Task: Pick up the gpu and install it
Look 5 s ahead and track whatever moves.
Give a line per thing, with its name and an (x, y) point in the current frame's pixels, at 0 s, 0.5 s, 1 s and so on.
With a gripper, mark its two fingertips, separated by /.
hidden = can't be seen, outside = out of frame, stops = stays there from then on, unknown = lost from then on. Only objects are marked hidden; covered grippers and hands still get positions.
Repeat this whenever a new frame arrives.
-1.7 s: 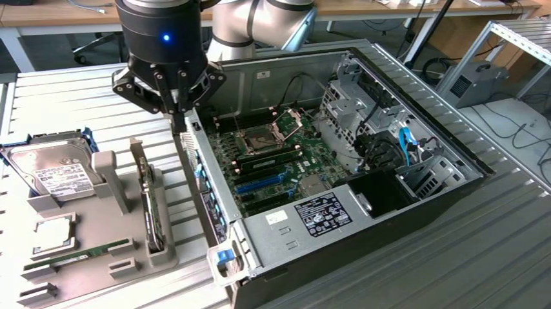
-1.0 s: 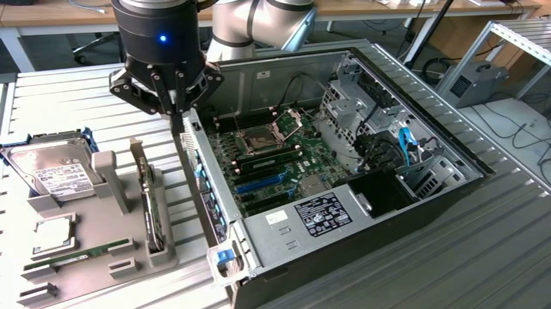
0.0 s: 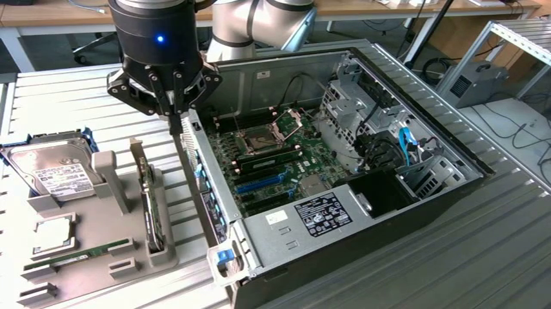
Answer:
gripper: (178, 130)/(177, 130) (177, 131)/(177, 131) (176, 131)/(175, 131) (173, 132)/(172, 132) (171, 133)/(171, 133) (169, 134)/(169, 134) (167, 135)/(166, 135) (163, 136)/(163, 136) (160, 137)/(159, 137) (156, 138)/(156, 138) (153, 140)/(153, 140)

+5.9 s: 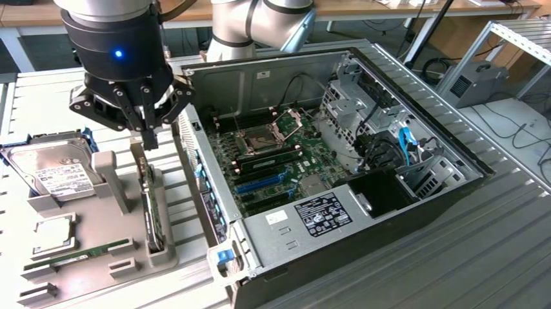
gripper: (153, 145)/(152, 145) (153, 149)/(153, 149) (154, 152)/(154, 153) (155, 156)/(155, 156) (158, 166)/(158, 166) (164, 188)/(163, 188) (169, 196)/(163, 197) (180, 193)/(151, 200) (180, 192)/(151, 199) (179, 190)/(150, 197) (174, 191)/(145, 198)

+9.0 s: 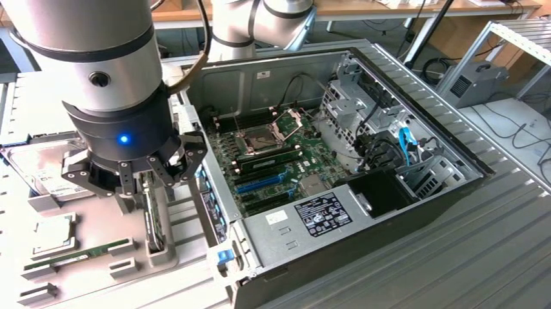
gripper: (171, 197)/(144, 203) (171, 198)/(144, 204) (171, 199)/(144, 206) (171, 200)/(145, 206) (171, 201)/(145, 207) (171, 202)/(144, 209) (170, 203)/(144, 210) (169, 204)/(143, 211) (168, 206)/(142, 212) stops

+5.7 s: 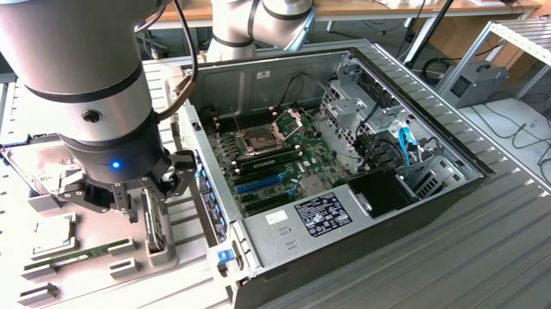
gripper: (165, 210)/(139, 216) (164, 211)/(138, 217) (163, 212)/(137, 218) (162, 213)/(136, 220) (161, 214)/(135, 221) (160, 215)/(134, 222) (159, 216)/(133, 223) (158, 217)/(133, 224) stops

